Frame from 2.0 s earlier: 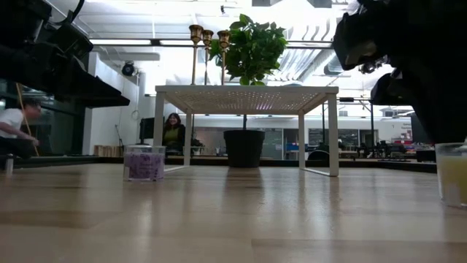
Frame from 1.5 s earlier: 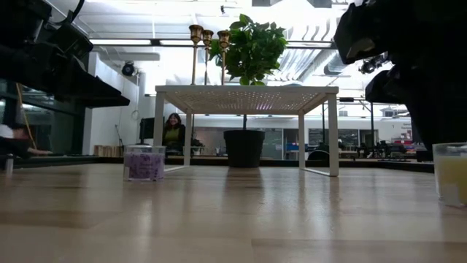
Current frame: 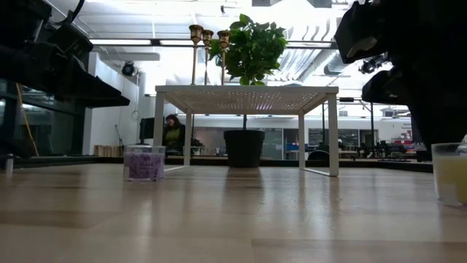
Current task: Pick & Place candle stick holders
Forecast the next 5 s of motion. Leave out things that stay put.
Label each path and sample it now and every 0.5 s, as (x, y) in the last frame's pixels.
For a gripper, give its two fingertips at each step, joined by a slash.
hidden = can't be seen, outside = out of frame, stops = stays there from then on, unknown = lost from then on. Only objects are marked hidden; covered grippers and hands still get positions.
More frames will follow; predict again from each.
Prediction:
yellow candle in glass holder: (460, 175) (447, 149) (426, 123) (378, 98) (330, 73) (302, 64) (303, 77) (300, 79) (299, 79) (297, 79) (301, 78)
robot's right gripper: (444, 150)/(436, 151) (440, 150)/(440, 150) (413, 103)/(413, 103) (341, 42)/(341, 42) (314, 43)/(314, 43) (307, 60)/(307, 60) (309, 71)/(309, 71) stops

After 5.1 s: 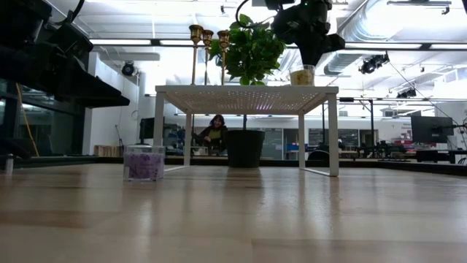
robot's left gripper: (127, 103)/(118, 96) (127, 103)/(118, 97) (127, 103)/(118, 96) (127, 103)/(118, 96) (127, 103)/(118, 97) (127, 103)/(118, 96) (127, 103)/(118, 96) (127, 102)/(117, 95) (127, 102)/(119, 90) (130, 95)/(124, 80) (125, 116)/(126, 97)
robot's right gripper: (309, 74)/(309, 74) (309, 83)/(309, 83) (307, 80)/(307, 80) (302, 80)/(302, 80) (301, 79)/(303, 80) (310, 56)/(314, 58) (336, 43)/(339, 45) (359, 61)/(359, 64) (365, 68)/(365, 71) (370, 68)/(369, 70) (378, 62)/(377, 65)

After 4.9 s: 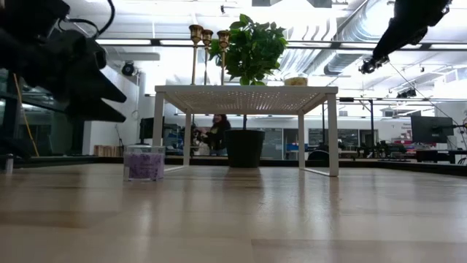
purple candle in glass holder: (144, 163) (144, 163) (144, 163) (144, 163) (144, 163) (144, 163) (144, 163) (144, 163) (143, 161) (142, 159) (149, 147)
robot's left gripper: (126, 114)/(125, 95) (113, 122)/(129, 105) (113, 131)/(140, 119) (106, 147)/(139, 139) (103, 148)/(140, 140) (105, 147)/(136, 141) (109, 150)/(133, 144) (108, 150)/(132, 144) (109, 149)/(129, 145) (116, 148)/(122, 146) (131, 143)/(132, 143)
robot's right gripper: (374, 56)/(373, 59) (386, 95)/(385, 97) (397, 95)/(393, 97) (409, 94)/(402, 95) stops

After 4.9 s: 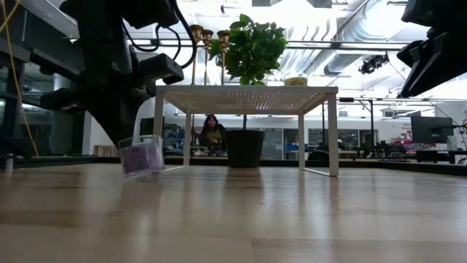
purple candle in glass holder: (142, 156) (177, 109) (219, 70) (258, 53) (263, 50) (265, 59) (267, 61) (261, 69) (263, 69) (267, 65) (265, 65)
robot's left gripper: (126, 145)/(126, 145) (159, 113)/(159, 113) (202, 68)/(202, 68) (238, 52)/(238, 52) (243, 49)/(243, 49) (247, 58)/(247, 58) (252, 54)/(252, 54) (244, 66)/(244, 66) (246, 64)/(246, 64) (251, 60)/(251, 60) (249, 61)/(249, 61)
robot's right gripper: (410, 94)/(403, 95) (410, 94)/(403, 95) (410, 94)/(404, 96) (422, 98)/(414, 100) (424, 99)/(415, 100) (424, 99)/(416, 100) (430, 102)/(421, 103) (422, 100)/(414, 101) (371, 53)/(365, 54) (318, 40)/(312, 42) (274, 61)/(277, 59)

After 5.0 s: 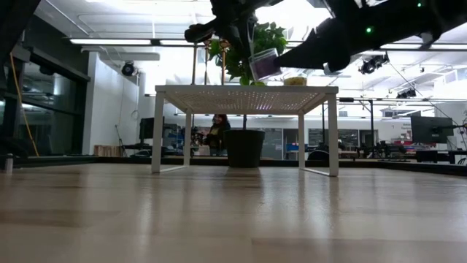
purple candle in glass holder: (265, 65) (271, 61) (271, 61) (273, 66) (271, 55) (263, 47) (246, 61) (259, 66) (256, 77) (256, 81) (255, 83)
robot's left gripper: (249, 61)/(249, 61) (253, 59)/(253, 59) (254, 57)/(254, 57) (251, 54)/(252, 53) (235, 15)/(236, 15) outside outside (106, 10)/(106, 10) (96, 15)/(96, 14) stops
robot's right gripper: (274, 61)/(277, 59) (260, 58)/(266, 55) (260, 62)/(265, 61) (262, 68)/(267, 68) (260, 51)/(269, 57) (250, 40)/(262, 48) (231, 57)/(250, 60) (246, 62)/(266, 67) (241, 74)/(261, 80) (245, 82)/(265, 86) (245, 84)/(265, 87)

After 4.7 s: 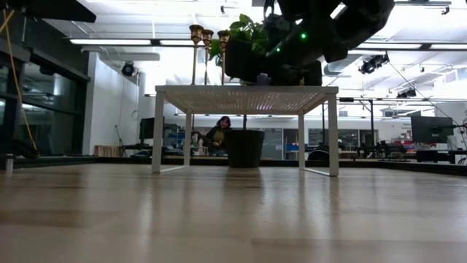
robot's left gripper: (96, 14)/(96, 14) (95, 17)/(95, 17) (94, 19)/(94, 19) (94, 20)/(94, 19) (94, 20)/(94, 19) (94, 20)/(94, 20) (94, 21)/(94, 20) (95, 13)/(95, 12) outside (234, 39)/(235, 39) (250, 64)/(251, 64)
robot's right gripper: (245, 83)/(265, 87) (245, 84)/(265, 87) (245, 85)/(265, 89) (241, 81)/(265, 85) (243, 67)/(267, 71) (262, 47)/(288, 46) (266, 34)/(284, 32) (290, 52)/(291, 52) (322, 64)/(322, 64) (349, 42)/(349, 42) (359, 48)/(359, 48)

